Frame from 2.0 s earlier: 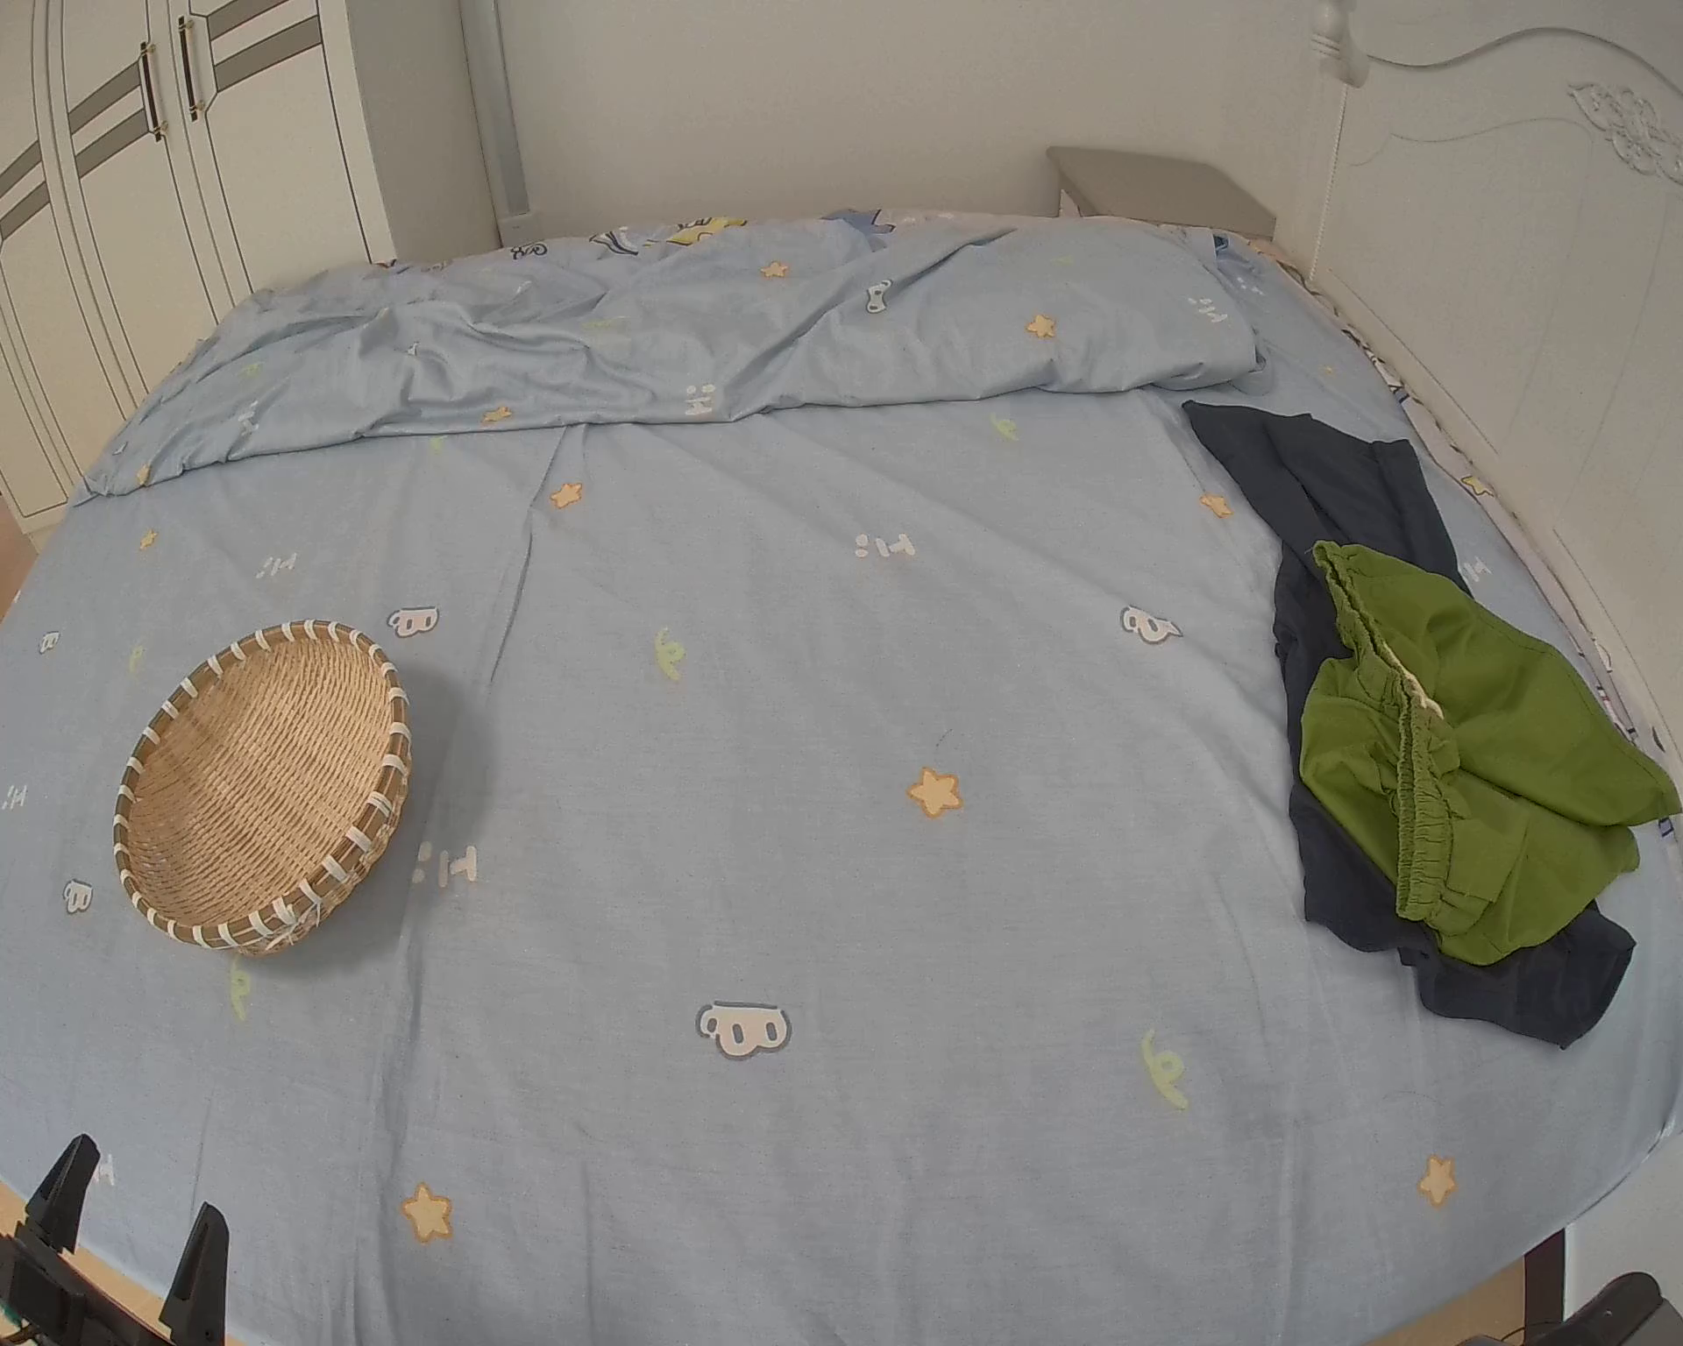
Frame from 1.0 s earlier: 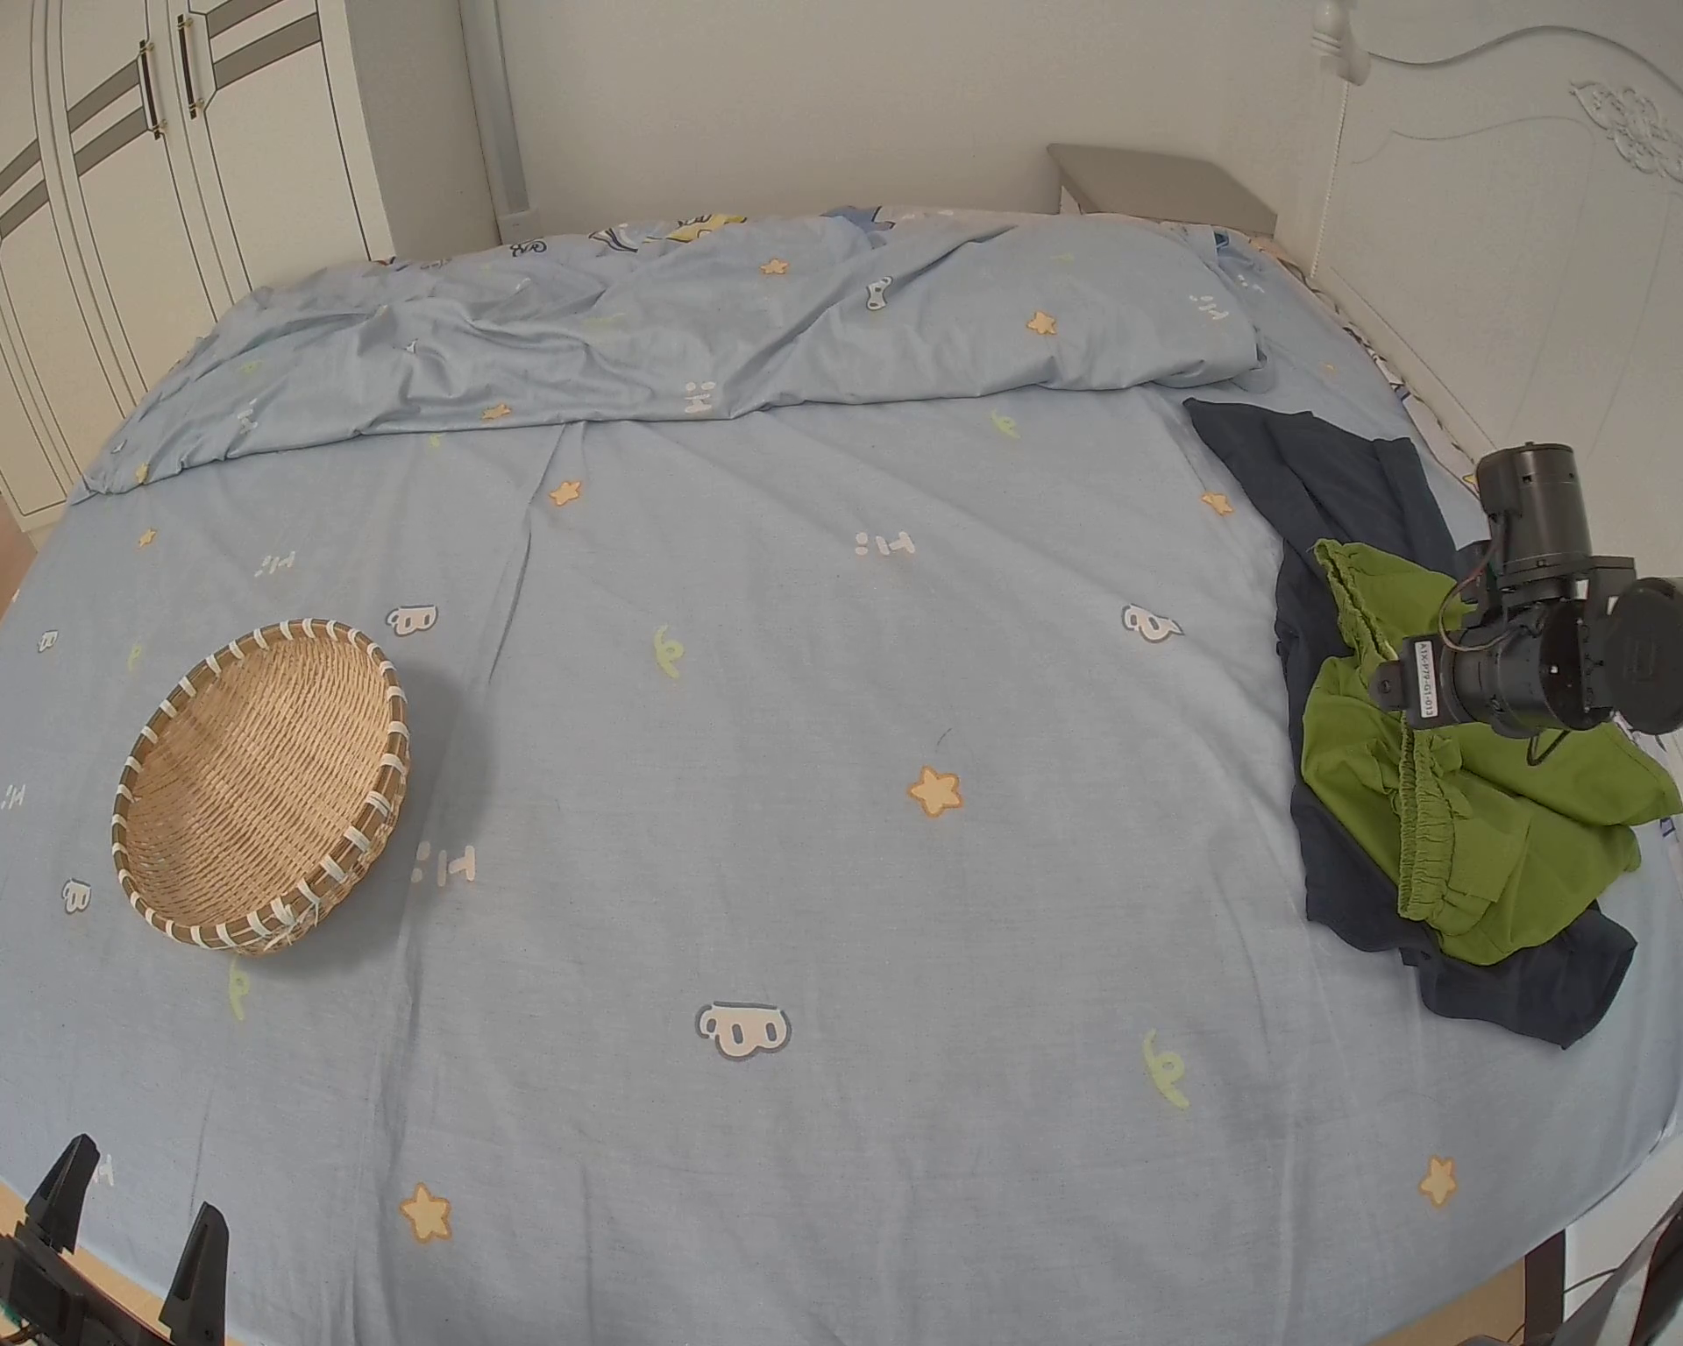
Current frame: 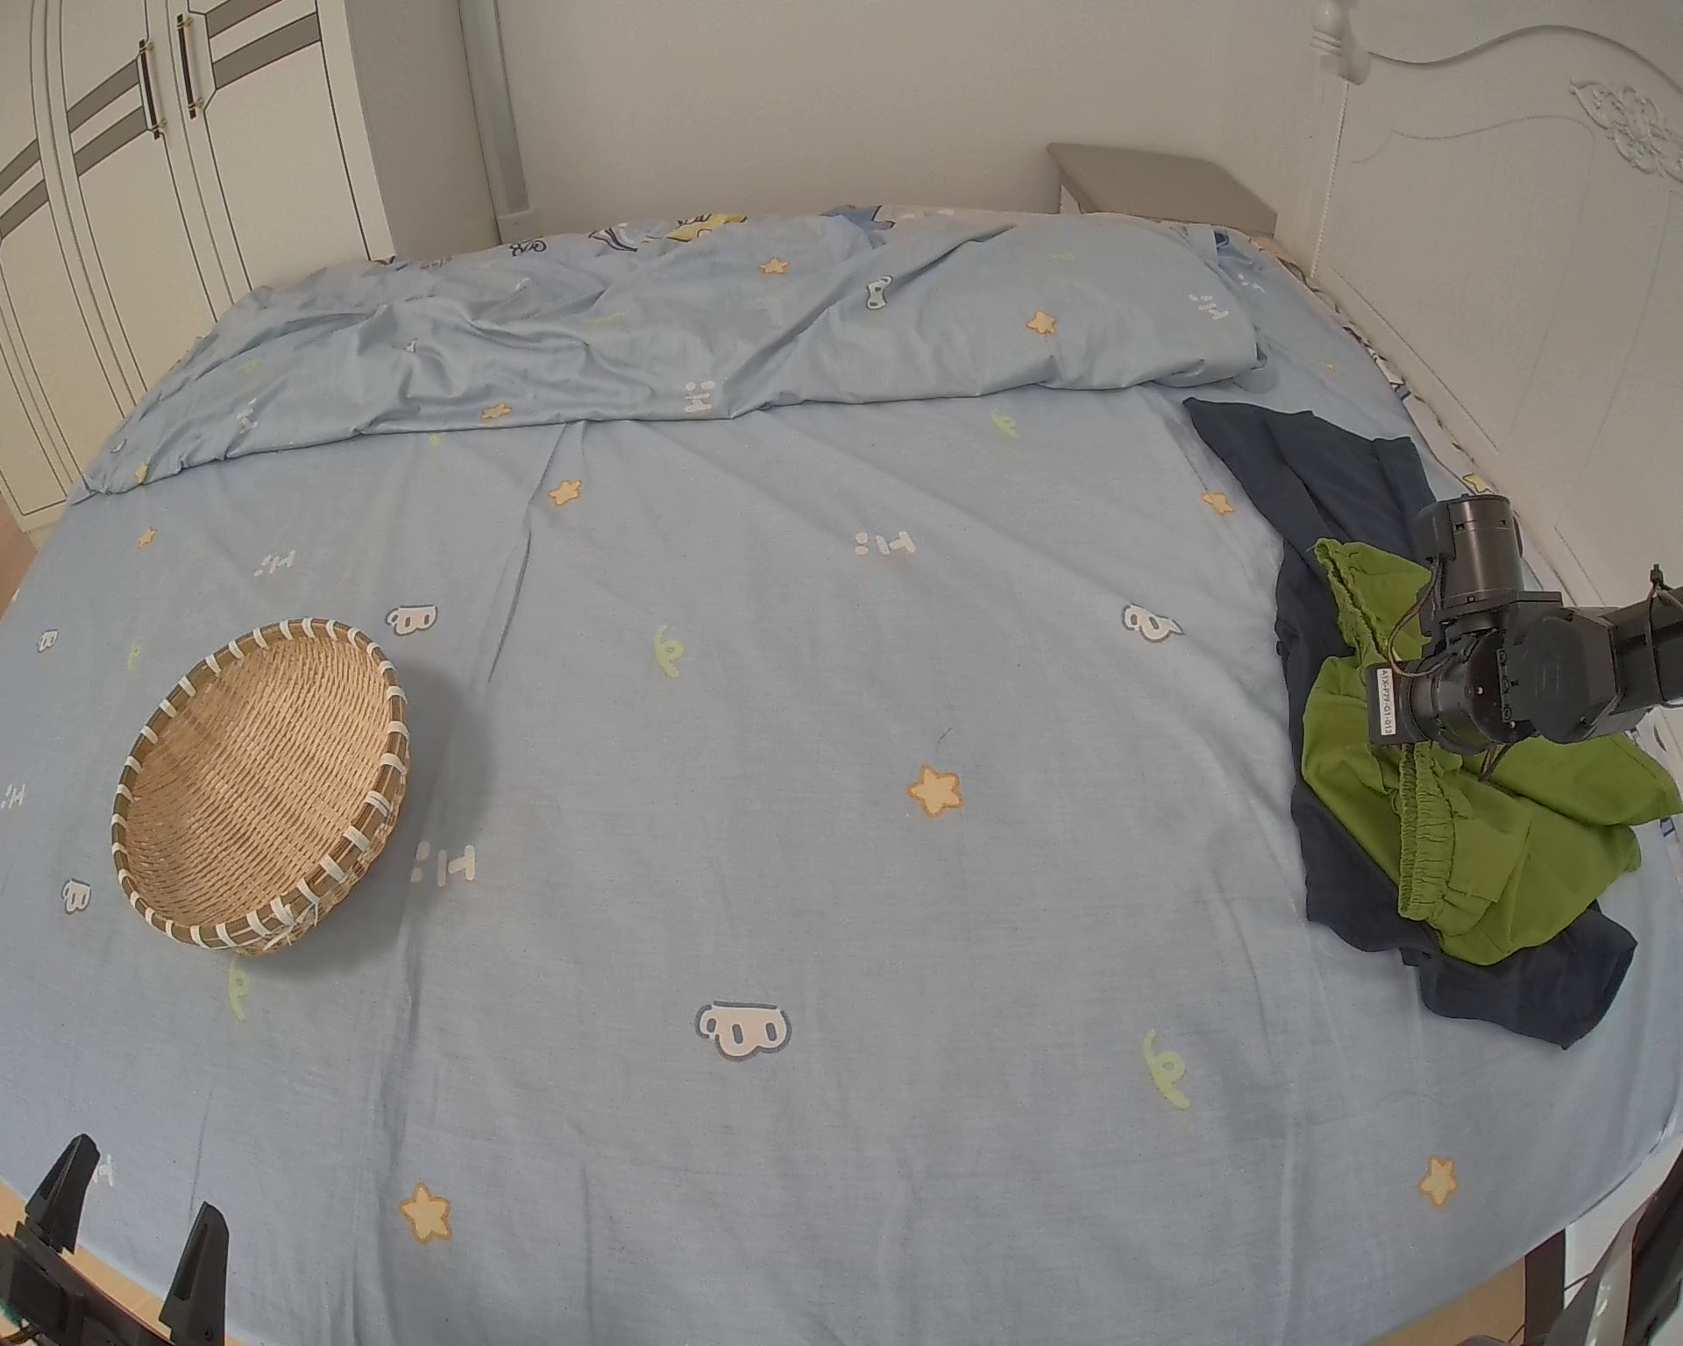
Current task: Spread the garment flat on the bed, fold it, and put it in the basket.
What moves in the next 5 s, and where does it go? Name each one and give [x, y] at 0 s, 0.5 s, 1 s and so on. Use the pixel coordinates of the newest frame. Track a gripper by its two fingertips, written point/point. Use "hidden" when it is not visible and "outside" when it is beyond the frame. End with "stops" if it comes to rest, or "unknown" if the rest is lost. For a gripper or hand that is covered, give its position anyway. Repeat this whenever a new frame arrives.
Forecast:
green drawstring shorts: [1473, 762] [1473, 757] [1334, 782] [1196, 806] [1057, 831] [969, 918] [941, 933] stops
robot's left gripper: [84, 1131]/[204, 1202] [84, 1131]/[204, 1202] [84, 1131]/[204, 1202] [84, 1131]/[204, 1202] [85, 1131]/[204, 1202] [85, 1131]/[204, 1203] [82, 1128]/[201, 1200] [60, 1045]/[120, 1160] [313, 971]/[352, 1008] [461, 1097]/[538, 1149] [531, 1125]/[607, 1177]
robot's right gripper: [1381, 708]/[1422, 702] [1381, 700]/[1394, 698] [1362, 685]/[1376, 684] [1185, 665]/[1203, 666] [825, 527]/[852, 533] [655, 664]/[726, 669] [597, 778]/[799, 774] [927, 704]/[1099, 740] [1304, 692]/[1390, 758] [1355, 763]/[1423, 818] [1352, 782]/[1420, 833]

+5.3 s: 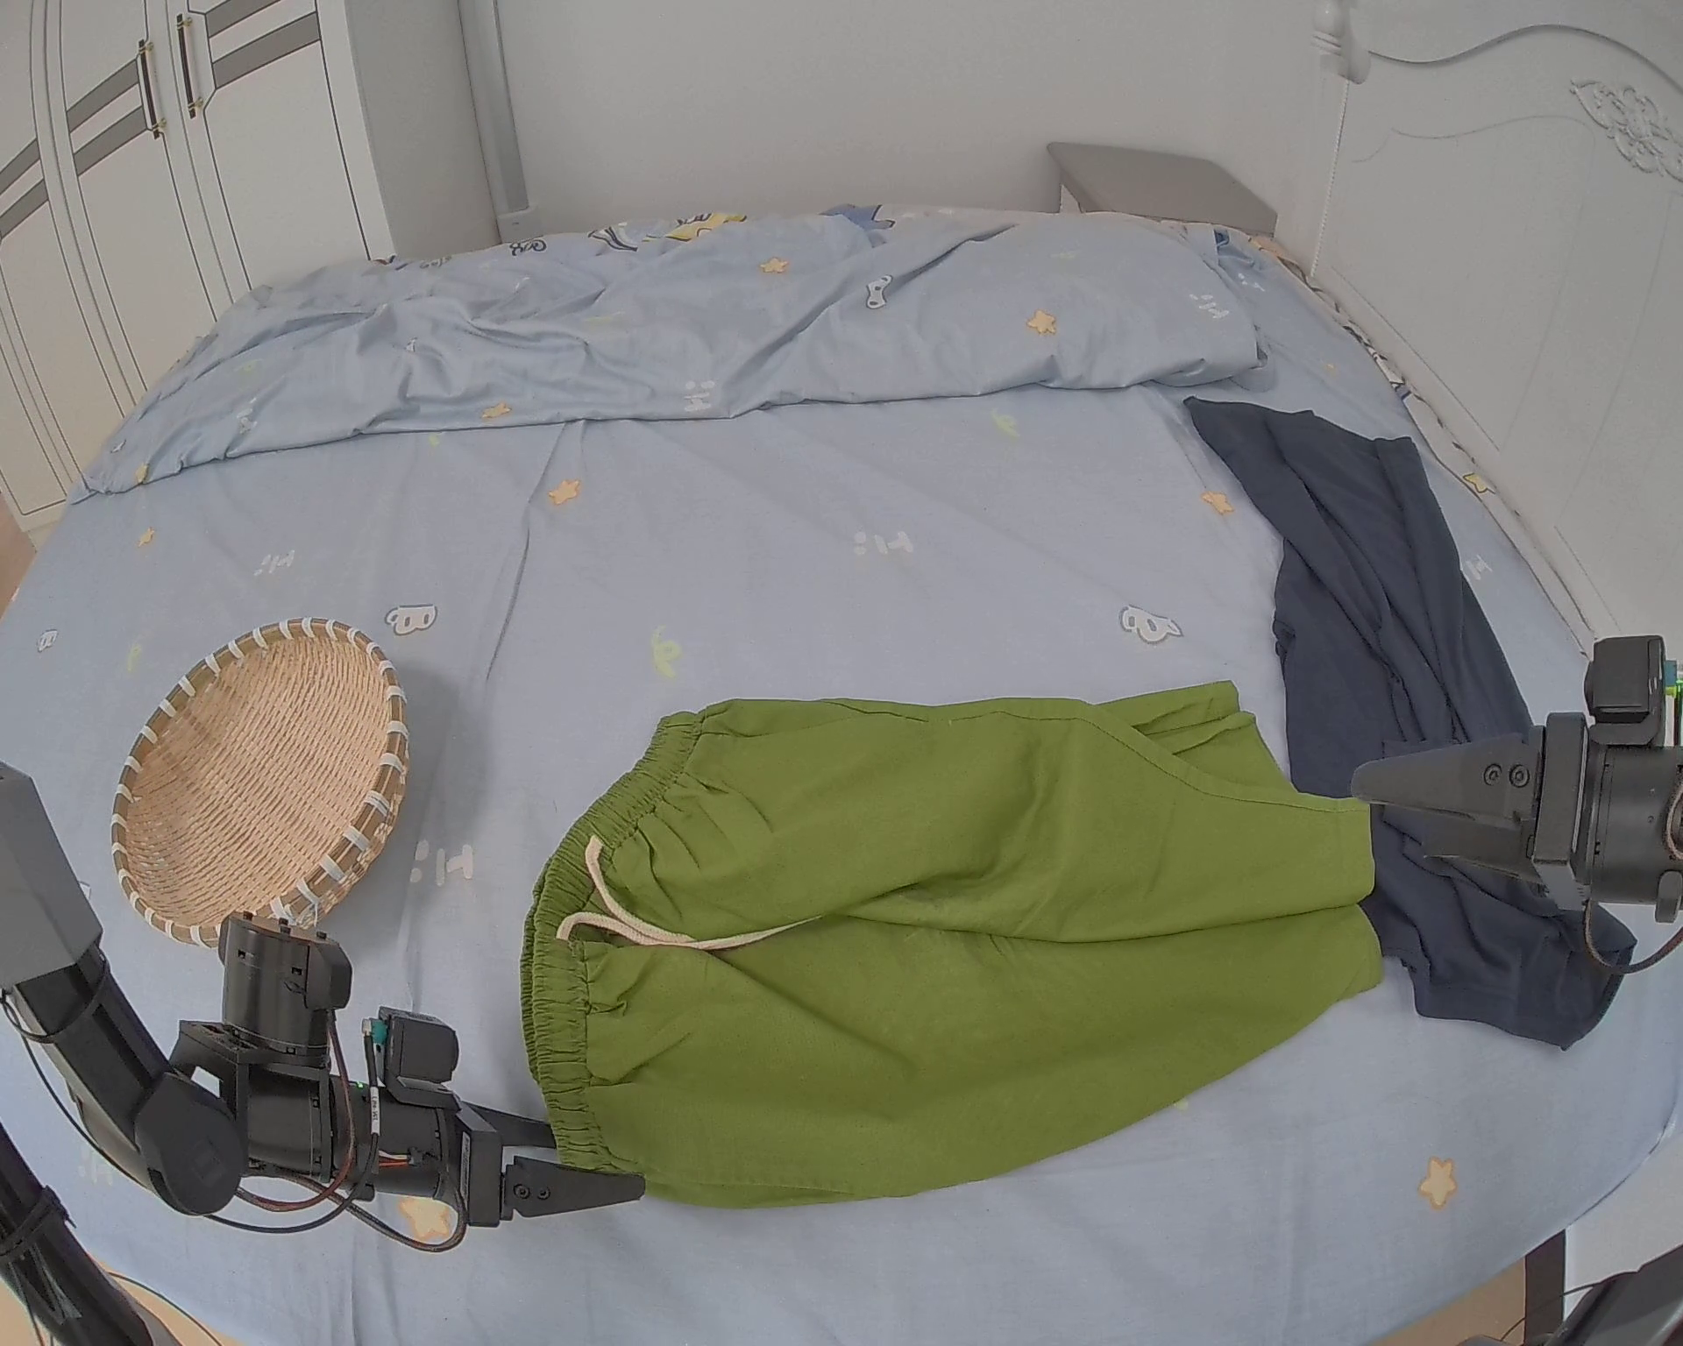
green drawstring shorts: [941, 933] [944, 933] [930, 938] [907, 941] [888, 943] [886, 941] [886, 941] [884, 941] [884, 939] [890, 949] [872, 1028]
robot's left gripper: [554, 1124]/[630, 1176] [595, 1103]/[647, 1136] [587, 1135]/[595, 1138] [512, 1119]/[518, 1119] [507, 1112]/[513, 1112] [504, 1105]/[509, 1106] [503, 1104]/[508, 1105] [503, 1102]/[508, 1103] [502, 1092]/[507, 1094] [502, 1102]/[507, 1101] [432, 1170]/[438, 1170]
robot's right gripper: [1351, 787]/[1419, 837] [1345, 795]/[1414, 844] [1340, 805]/[1411, 852] [1342, 944]/[1406, 954] [1331, 973]/[1381, 993] [1290, 1009]/[1333, 1033] [1253, 1017]/[1296, 1035] [1245, 1019]/[1279, 1040] [1274, 1030]/[1277, 1032] [1313, 1014]/[1316, 1016] [1317, 1108]/[1320, 1111]

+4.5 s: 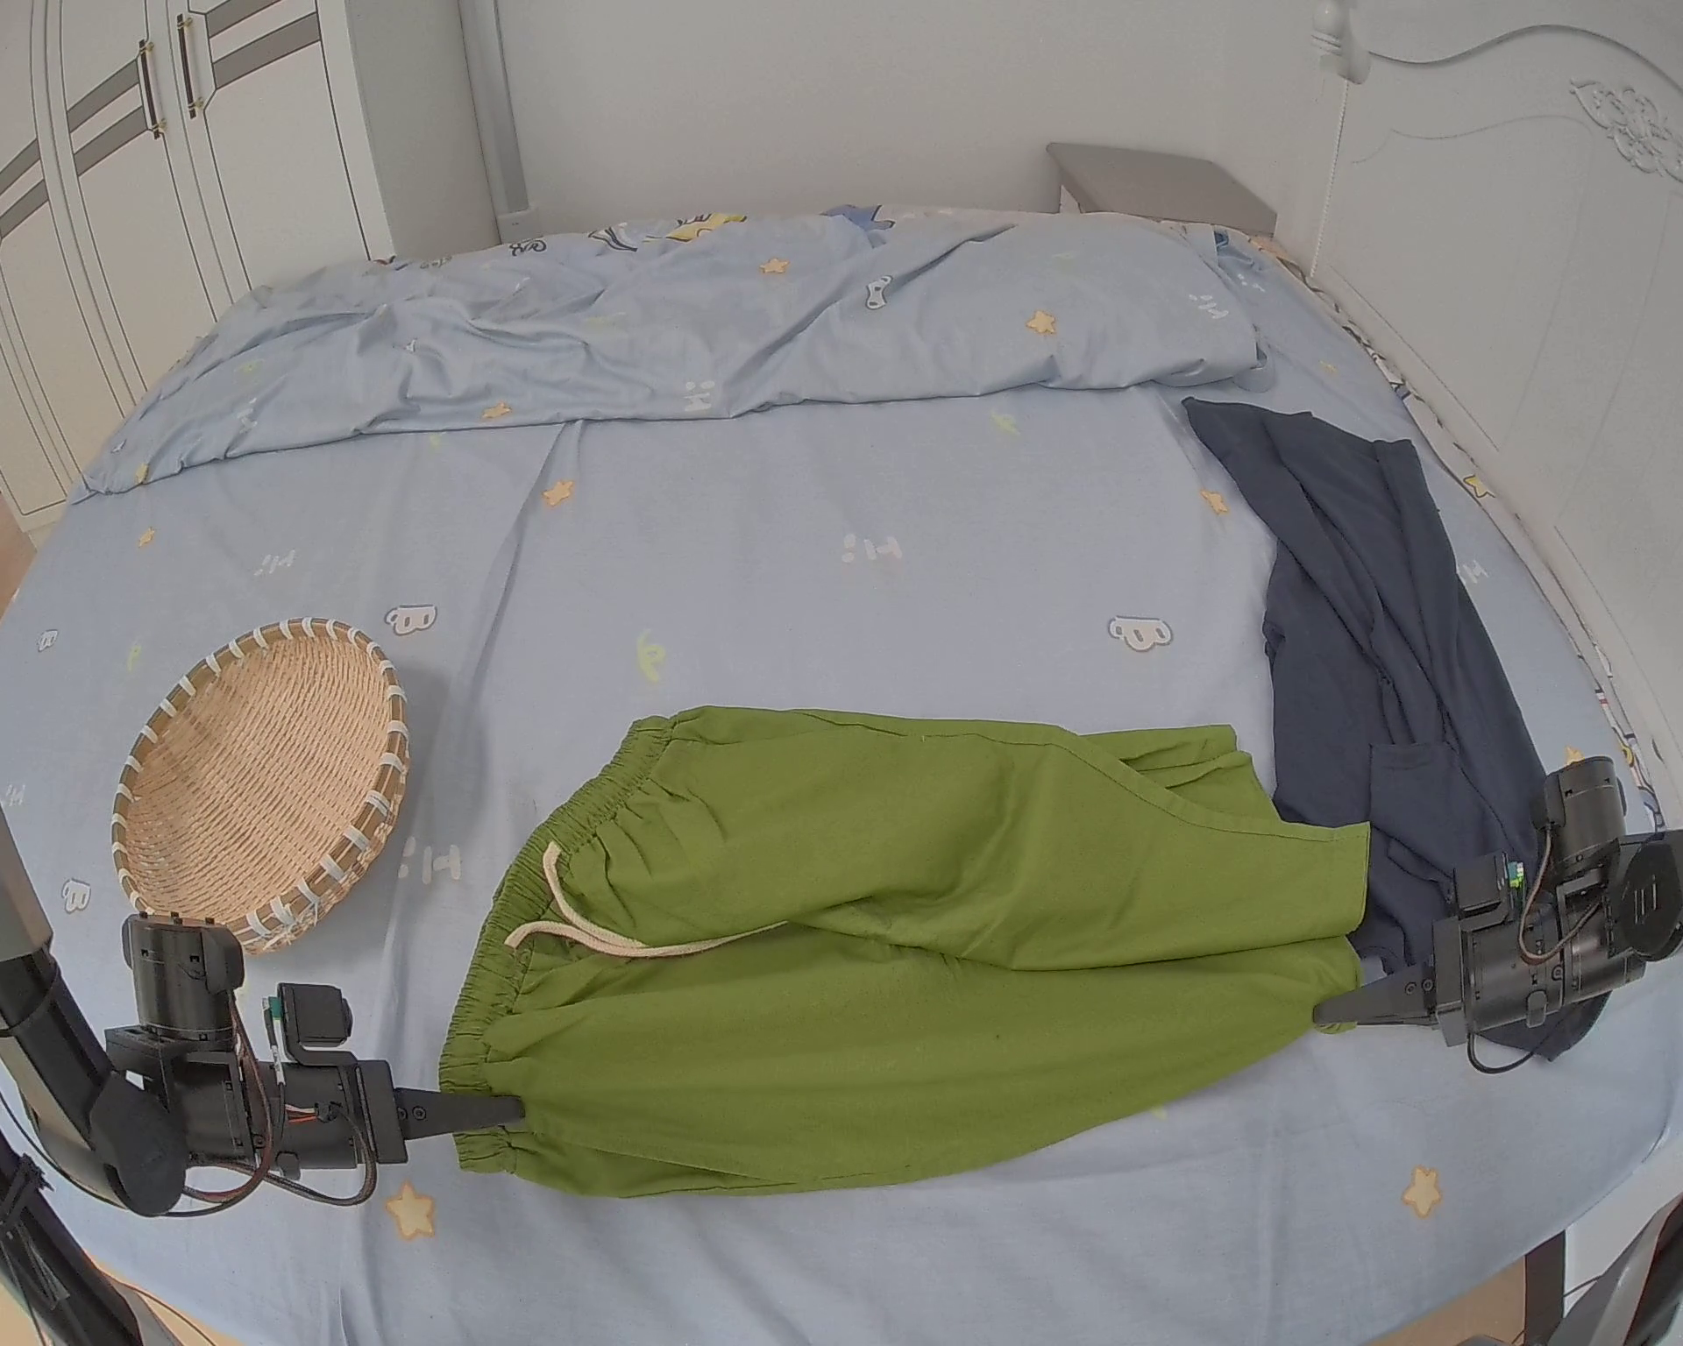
green drawstring shorts: [891, 944] [874, 1023] [856, 1102] [852, 1120] stops
robot's left gripper: [503, 1097]/[508, 1097] [440, 1170]/[446, 1169] [400, 1212]/[408, 1212] [408, 1262]/[416, 1263] [413, 1278]/[421, 1279] [385, 1268]/[455, 1280] [311, 1170]/[380, 1172] [334, 867]/[408, 853] [509, 821]/[612, 803] [547, 870]/[646, 848] [604, 867]/[616, 863]
robot's right gripper: [1312, 1014]/[1315, 1017] [1318, 1093]/[1321, 1095] [1307, 1238]/[1312, 1236] [1304, 1268]/[1309, 1266] [1289, 1256]/[1295, 1253] [1258, 1270]/[1321, 1245] [1304, 1199]/[1365, 1177] [1384, 909]/[1437, 904] [1384, 883]/[1437, 878] [1374, 896]/[1427, 889] [1367, 902]/[1422, 896]

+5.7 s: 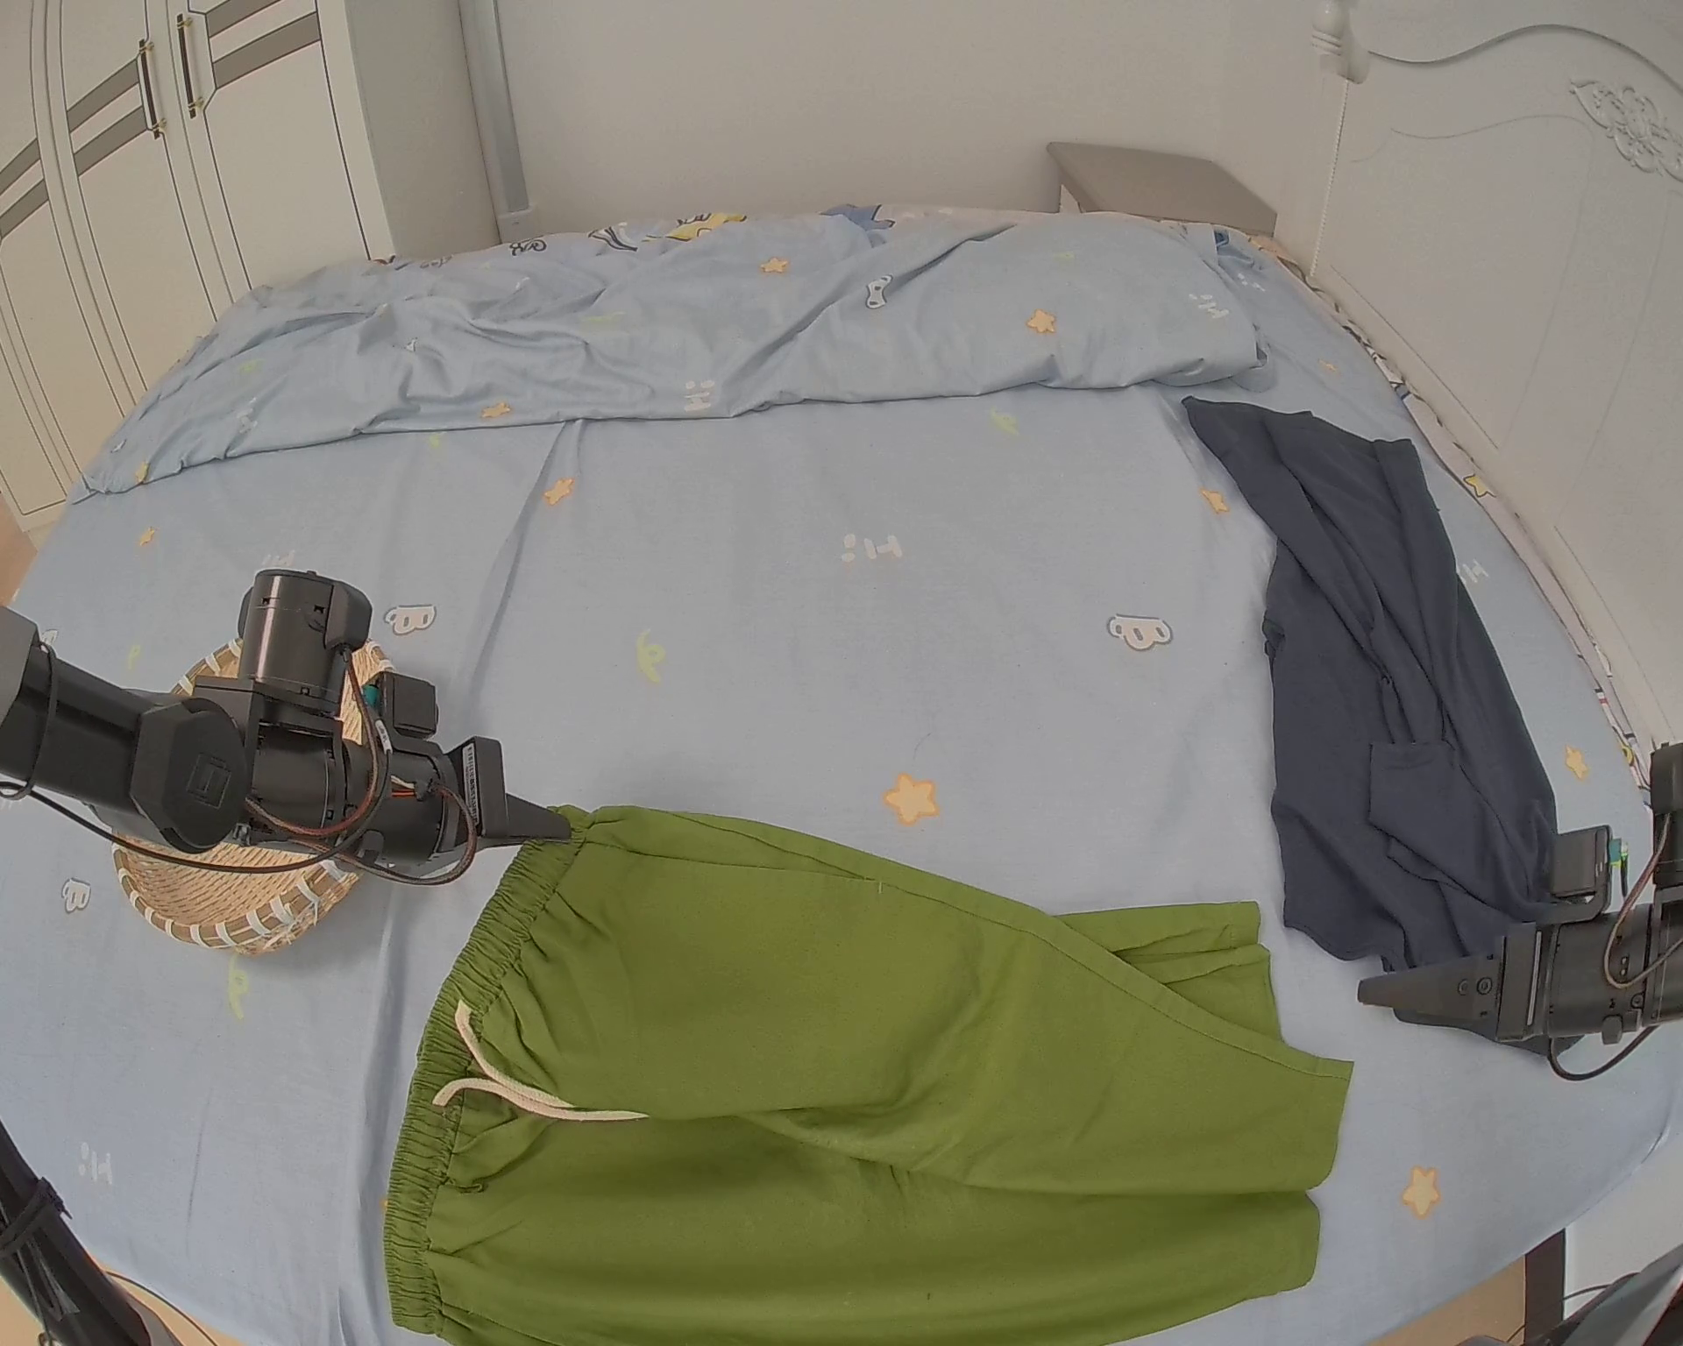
green drawstring shorts: [841, 1104] [839, 1099] [839, 1099] [839, 1099] [841, 1094] [868, 1043] [876, 987] [868, 953] [864, 945] [863, 956] [863, 977]
robot's left gripper: [549, 822]/[556, 819] [543, 811]/[550, 807] [542, 809]/[549, 806] [541, 808]/[548, 805] [537, 802]/[544, 799] [509, 770]/[515, 767] [456, 724]/[463, 720] [423, 707]/[429, 704] [413, 679]/[419, 675] [431, 694]/[437, 691] [417, 705]/[493, 669]
robot's right gripper: [1357, 992]/[1415, 985] [1306, 1068]/[1370, 1059] [1278, 1089]/[1342, 1080] [1279, 1080]/[1307, 1077] [1301, 1062]/[1306, 1062] [1360, 871]/[1365, 871] [1344, 654]/[1350, 654] [1253, 562]/[1260, 562] [1194, 517]/[1201, 517] [1164, 558]/[1171, 558] [1098, 594]/[1181, 596]

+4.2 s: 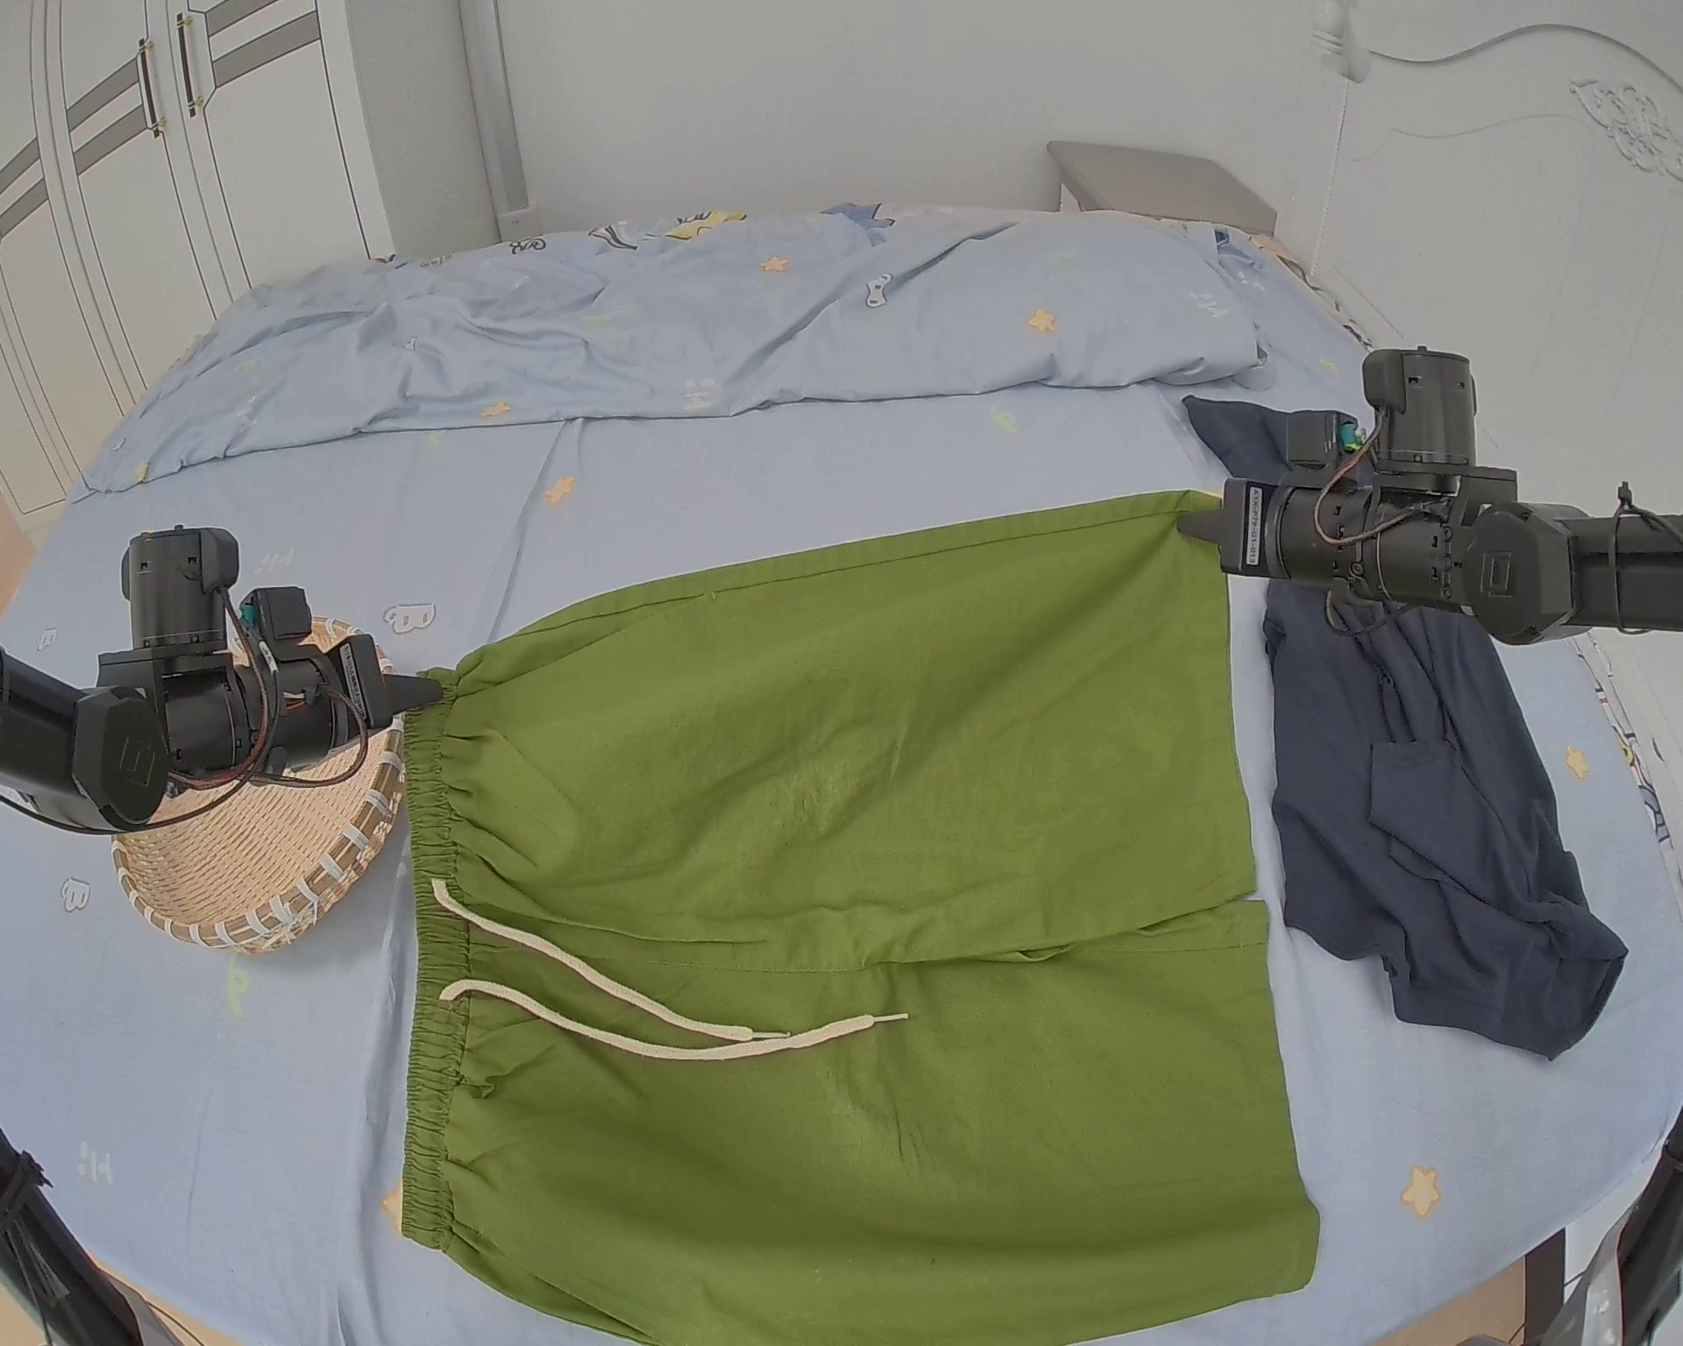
green drawstring shorts: [863, 944] [863, 965] [863, 985] [863, 994] stops
woven wicker basket: [260, 786] [248, 794] [236, 801] stops
robot's left gripper: [421, 685]/[427, 682] [437, 695]/[445, 691] [422, 703]/[501, 667] [419, 725]/[500, 676] [401, 1059]/[473, 1021] [412, 1224]/[475, 1222] [377, 1220]/[449, 1238] [423, 1209]/[489, 1229] [454, 1206]/[495, 1219] [458, 1233]/[465, 1234] [433, 1233]/[438, 1235]
robot's right gripper: [1179, 528]/[1186, 528] [1154, 572]/[1161, 572] [1100, 599]/[1192, 602] [1162, 655]/[1255, 670] [1244, 920]/[1328, 921] [1274, 1018]/[1351, 1003] [1271, 1039]/[1348, 1019] [1269, 1044]/[1346, 1023] [1266, 1049]/[1343, 1028] [1259, 1085]/[1338, 1061] [1249, 1247]/[1319, 1213]

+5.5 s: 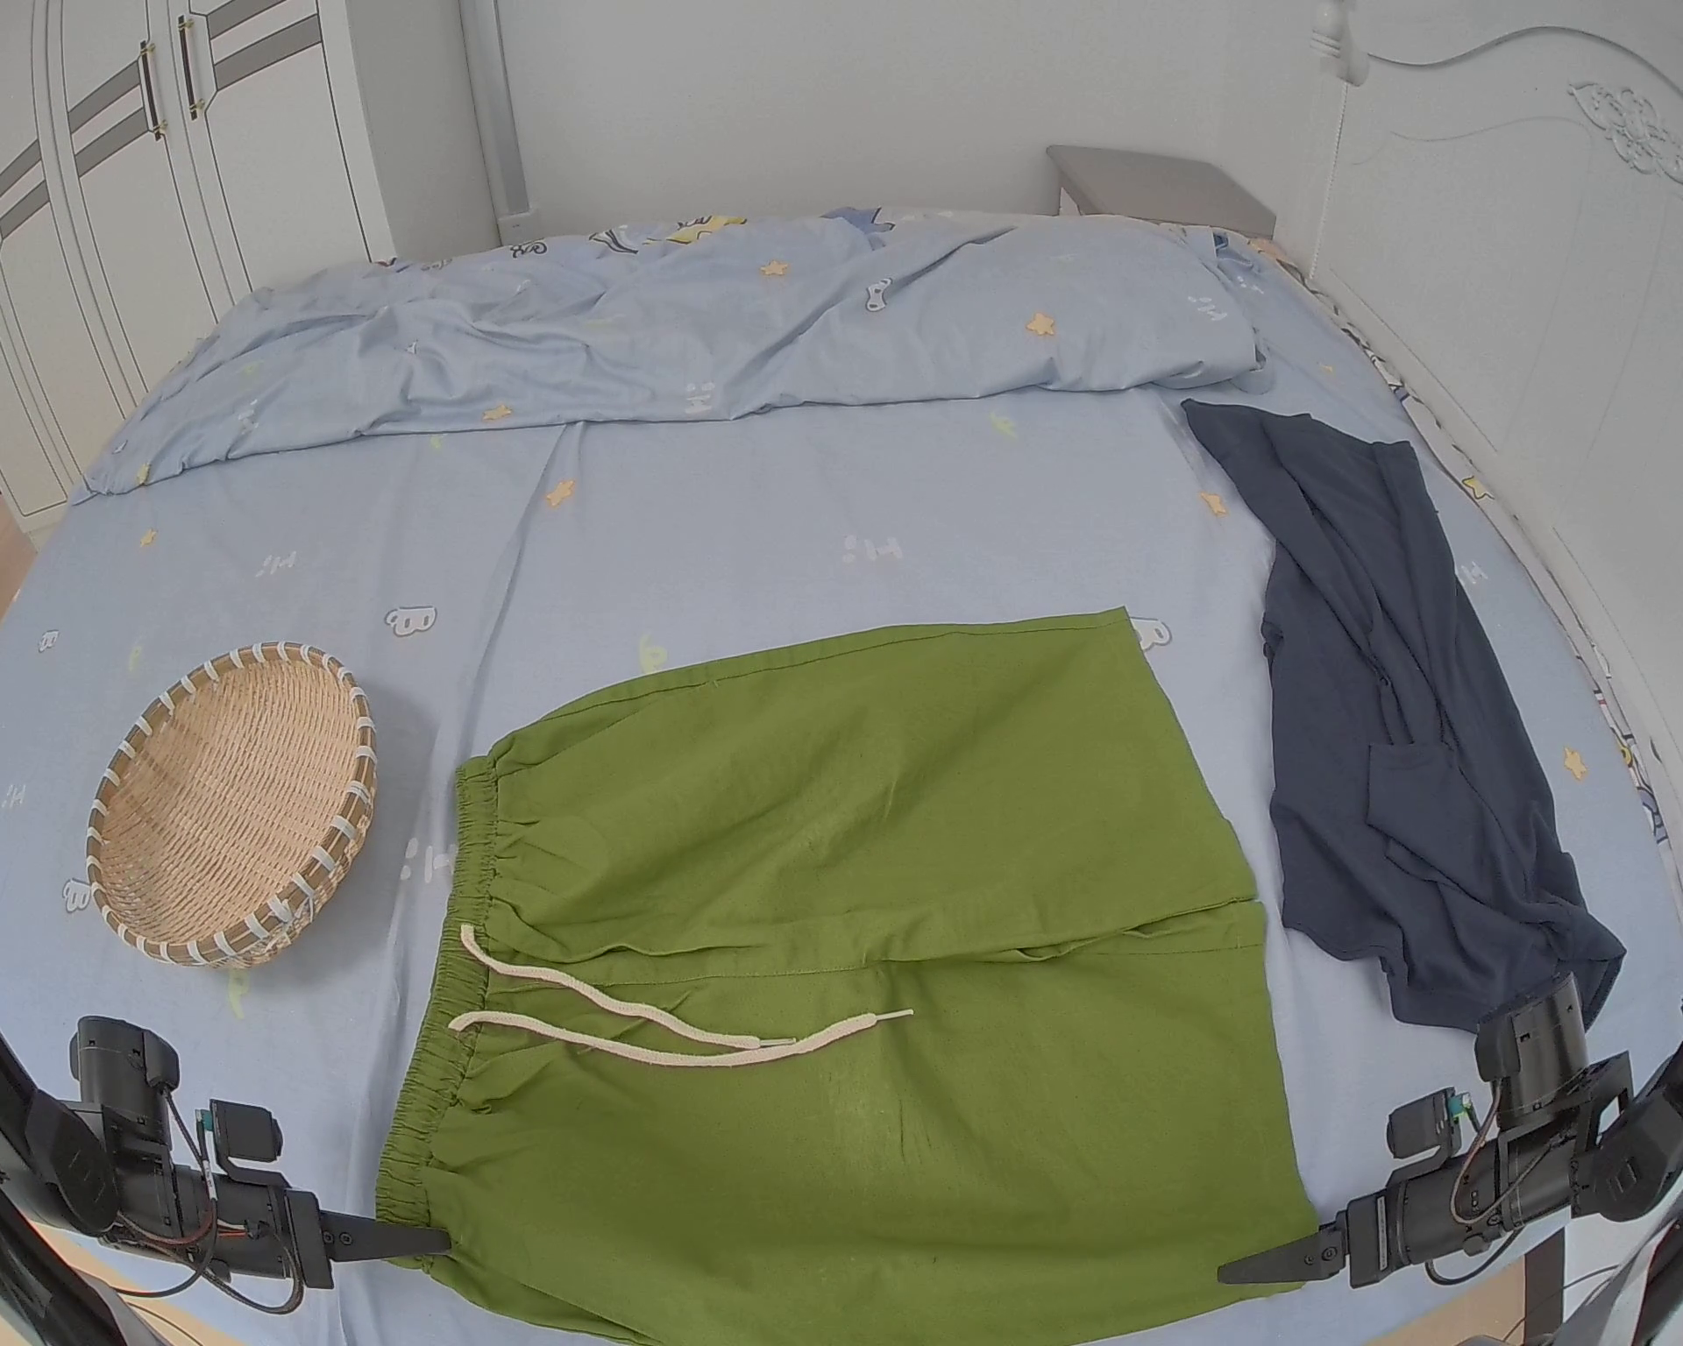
green drawstring shorts: [857, 1002] [857, 1003] [857, 1004] [856, 977] [855, 944] [867, 868] [868, 811] [856, 792] [852, 772] [851, 781] [849, 794]
robot's left gripper: [433, 1231]/[438, 1233] [433, 1231]/[438, 1233] [431, 1231]/[436, 1232] [431, 1249]/[436, 1250] [391, 1160]/[395, 1154] [358, 895]/[361, 883] [404, 774]/[409, 761] [416, 756]/[421, 744] [410, 744]/[415, 732] [422, 750]/[427, 738] [425, 763]/[443, 724]
robot's right gripper: [1214, 1278]/[1286, 1247] [1191, 1292]/[1252, 1266] [1242, 1304]/[1248, 1302] [1263, 1303]/[1269, 1300] [1290, 1202]/[1296, 1200] [1353, 809]/[1358, 811] [1279, 622]/[1286, 627] [1223, 585]/[1230, 590] [1200, 540]/[1207, 545] [1177, 581]/[1184, 585] [1148, 597]/[1166, 606]

